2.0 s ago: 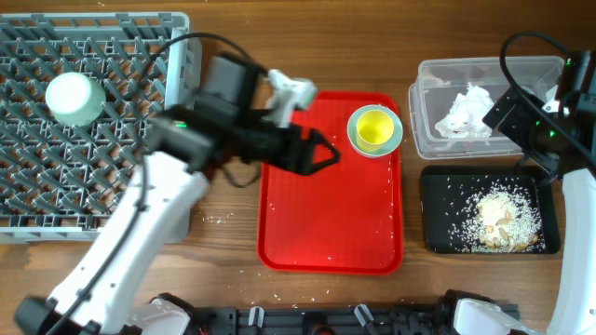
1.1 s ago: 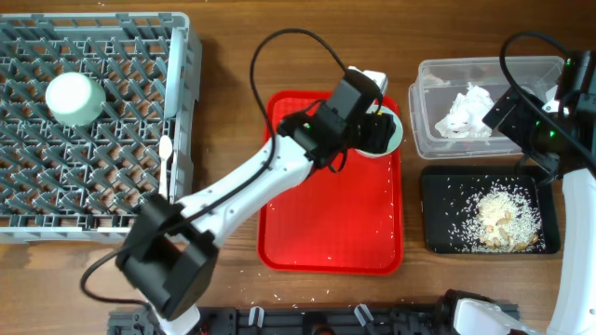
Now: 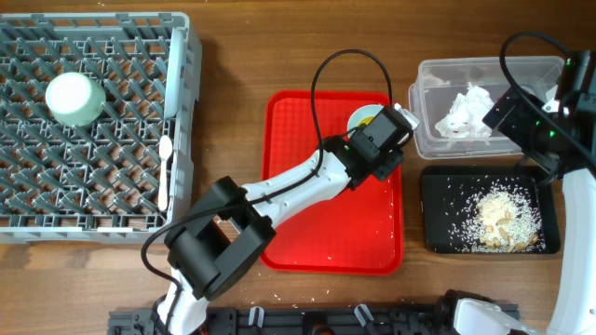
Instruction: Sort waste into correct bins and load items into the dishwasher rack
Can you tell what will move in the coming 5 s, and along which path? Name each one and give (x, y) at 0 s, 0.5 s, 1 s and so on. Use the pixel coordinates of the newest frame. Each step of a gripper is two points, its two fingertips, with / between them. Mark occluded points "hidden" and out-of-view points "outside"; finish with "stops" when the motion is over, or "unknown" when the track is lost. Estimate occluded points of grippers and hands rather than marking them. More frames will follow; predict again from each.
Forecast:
yellow cup: (374, 128) (367, 122) (323, 101) (231, 85) (147, 103) (81, 117) (92, 117) (91, 127) (82, 144) (79, 151) (82, 151)
robot's left gripper: (382, 137)/(396, 150) (380, 133)/(380, 133) (369, 115)/(369, 115) (202, 76)/(202, 76) (112, 92)/(112, 92) (68, 102)/(68, 102) (83, 107)/(83, 107) (65, 138)/(62, 131) (62, 166)/(56, 148) (22, 180)/(21, 175) (97, 105)/(97, 105)

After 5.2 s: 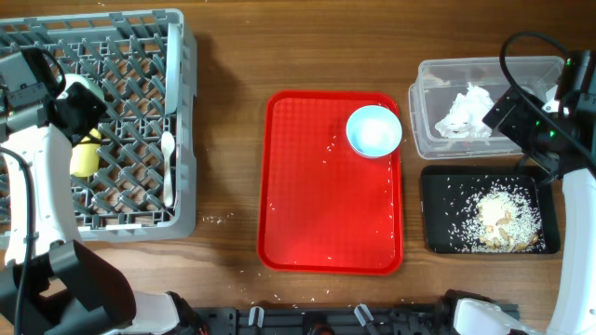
robot's left gripper: (88, 112)/(88, 112) (83, 123)/(83, 123) (74, 127)/(74, 127) (83, 122)/(84, 122) (78, 132)/(78, 132) (48, 140)/(48, 140) (77, 114)/(77, 114) (89, 131)/(89, 131) (69, 142)/(70, 142) (47, 164)/(47, 164) (182, 94)/(200, 68)

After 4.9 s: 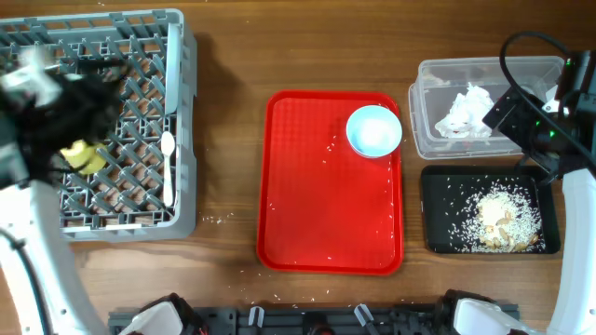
light blue bowl: (374, 131) (374, 131) (373, 132) (363, 142) hidden hidden (186, 94) (25, 117) (3, 135) (13, 116) (12, 134)
robot's left gripper: (125, 98)/(135, 65) (339, 108)/(384, 118) (371, 129)/(398, 146) (342, 164)/(367, 182) (348, 170)/(357, 176) (354, 160)/(354, 160) (169, 77)/(169, 77) (17, 97)/(17, 97) outside outside outside

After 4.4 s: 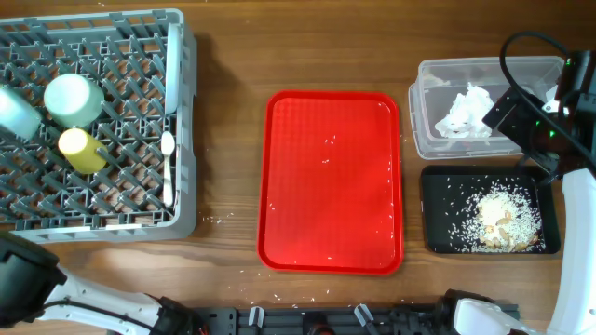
light blue bowl: (13, 113) (13, 130) (12, 148) (14, 154) (17, 160) (19, 165) (19, 166) (19, 171) stops
robot's left gripper: outside outside outside outside (2, 120)/(2, 120) (2, 146)/(2, 146) (0, 158)/(0, 158) outside (105, 143)/(105, 143) (230, 155)/(243, 145) (285, 212)/(333, 219)

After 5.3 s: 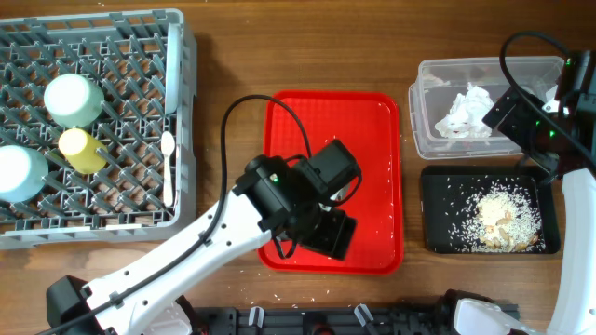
robot's left gripper: (305, 234)/(345, 248) (293, 221)/(342, 239) (262, 173)/(307, 200) (198, 187)/(245, 204) (150, 186)/(202, 188) (152, 173)/(203, 178) stops
robot's right gripper: (496, 112)/(543, 146) (496, 112)/(543, 146) (496, 111)/(543, 145) (496, 111)/(543, 145) (496, 111)/(543, 145) (496, 111)/(543, 145) (496, 111)/(543, 145) (496, 111)/(543, 145) (496, 111)/(543, 145) (497, 112)/(544, 146) (459, 144)/(505, 165)

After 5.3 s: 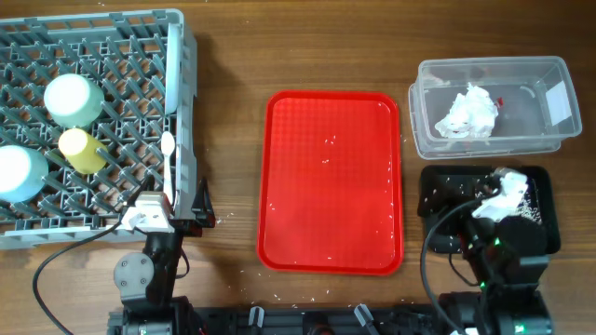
robot's right gripper: (427, 171)/(468, 180) (425, 170)/(464, 172) (425, 168)/(465, 166) stops

